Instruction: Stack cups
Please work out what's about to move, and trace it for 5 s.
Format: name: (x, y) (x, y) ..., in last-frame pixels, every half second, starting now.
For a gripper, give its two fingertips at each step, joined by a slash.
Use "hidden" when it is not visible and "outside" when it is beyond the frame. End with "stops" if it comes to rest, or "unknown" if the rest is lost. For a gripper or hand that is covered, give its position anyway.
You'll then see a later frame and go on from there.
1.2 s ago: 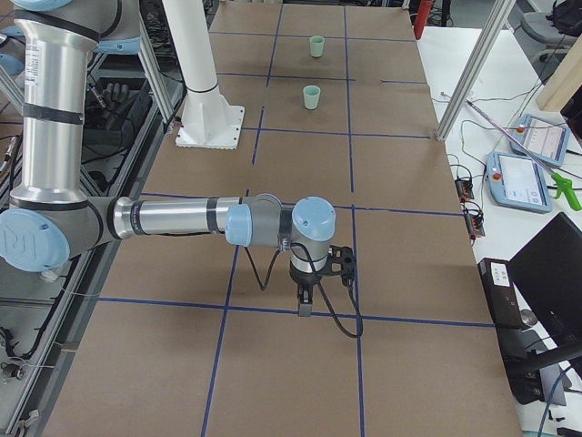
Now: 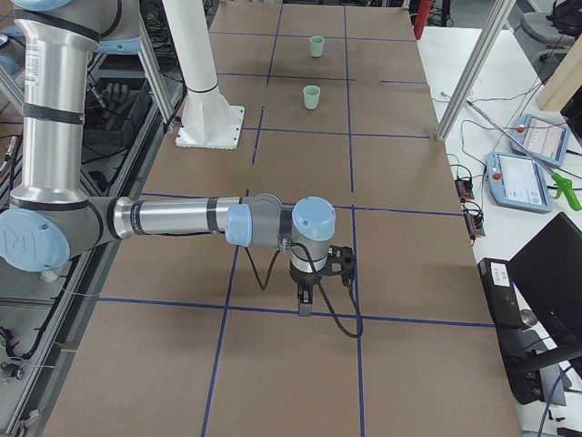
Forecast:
pale green cup: (316, 46) (316, 46) (317, 46) (320, 44) (322, 42) (327, 44) (333, 54) (321, 72) (313, 79) (311, 92) (311, 94)
right gripper: outside outside (322, 36)/(322, 32) (323, 35)/(323, 32) (323, 34)/(323, 32) (326, 36)/(326, 34) (329, 45)/(331, 44) (317, 62)/(319, 62) (309, 69)/(311, 70) (306, 68)/(311, 73) (311, 53)/(314, 56)

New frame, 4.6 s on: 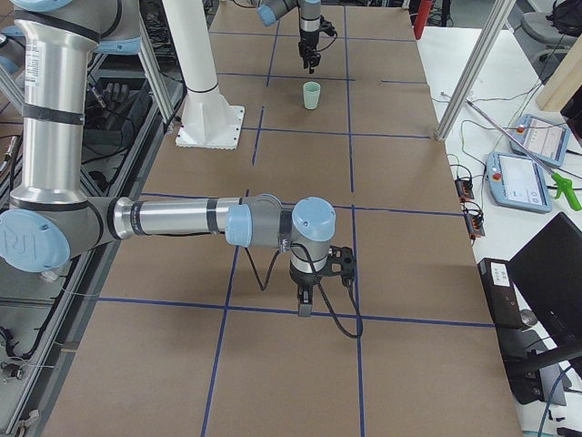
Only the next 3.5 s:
right gripper: (306, 68)/(311, 74) (312, 51)/(315, 53) (318, 34)/(319, 31) outside outside outside outside outside

